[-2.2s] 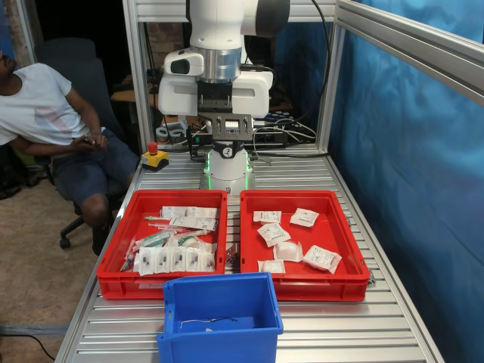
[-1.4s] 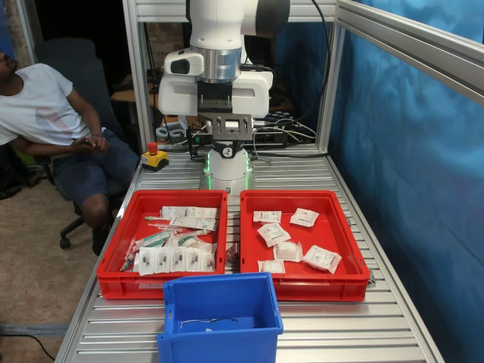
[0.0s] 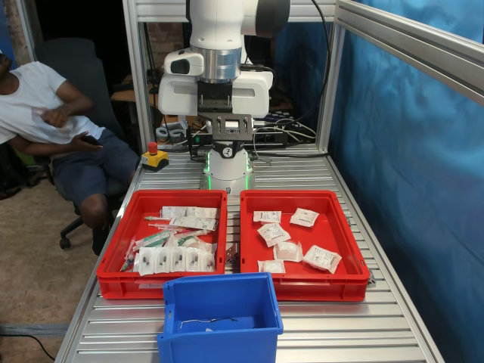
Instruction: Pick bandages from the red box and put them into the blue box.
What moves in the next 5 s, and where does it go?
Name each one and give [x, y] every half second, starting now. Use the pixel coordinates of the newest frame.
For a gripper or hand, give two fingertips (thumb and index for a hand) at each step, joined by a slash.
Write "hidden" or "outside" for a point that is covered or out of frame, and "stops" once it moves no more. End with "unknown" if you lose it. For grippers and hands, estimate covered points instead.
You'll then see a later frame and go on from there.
human hand on the right: [47, 113]/[42, 116] [67, 130]/[68, 137] [79, 140]/[83, 149] stops
gripper: [192, 148]/[232, 150] [192, 148]/[232, 150] [201, 169]/[241, 170] [238, 203]/[272, 201] [265, 212]/[297, 207] [287, 237]/[315, 230] [291, 251]/[317, 244] [304, 255]/[328, 246] [311, 255]/[334, 246] [314, 259]/[336, 249] [315, 262]/[337, 252]

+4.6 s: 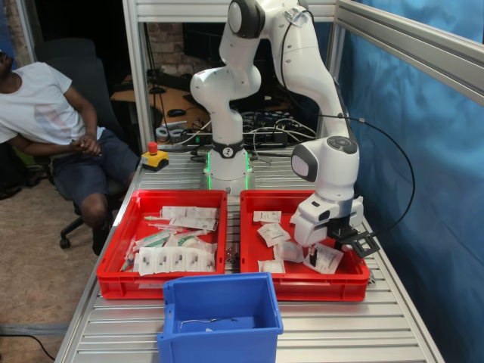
white bandage packet: [323, 259] [325, 258] [325, 258] [323, 258] [298, 243] [268, 219] [237, 196] [229, 209] [232, 240] [232, 244] [245, 310]
human hand on the left: [85, 140]/[98, 152] [85, 140]/[98, 152] [85, 140]/[98, 152] [85, 140]/[98, 152] [85, 140]/[98, 152] [88, 141]/[100, 155] [90, 143]/[103, 157] [91, 144]/[104, 158] [94, 142]/[105, 156] [102, 144]/[110, 160] [106, 146]/[113, 162]
human hand on the right: [78, 141]/[83, 150] [78, 141]/[83, 150] [78, 141]/[83, 150] [78, 141]/[83, 150] [78, 141]/[83, 150] [81, 142]/[87, 151] [85, 142]/[91, 152] [86, 143]/[93, 153] [115, 122]/[121, 133] [175, 108]/[187, 111] [190, 107]/[203, 110]
gripper: [314, 260]/[337, 250] [316, 262]/[336, 253] [320, 260]/[332, 255] [320, 259]/[324, 258] [294, 241]/[299, 240] [258, 198]/[264, 198] [225, 176]/[232, 176] [224, 204]/[231, 205] [230, 233]/[236, 234] [229, 236]/[236, 237] [223, 234]/[241, 236]

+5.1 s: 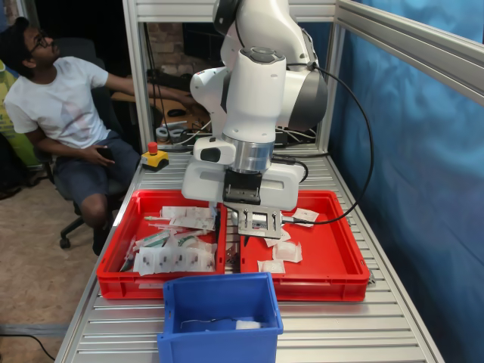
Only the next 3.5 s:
human hand on the left: [107, 147]/[114, 163] [104, 141]/[119, 151] stops
gripper: [220, 233]/[244, 236] [211, 230]/[250, 235] [216, 202]/[258, 205] [215, 165]/[255, 164] [202, 159]/[241, 158] [203, 161]/[242, 159] [206, 158]/[245, 156] [202, 150]/[241, 147]

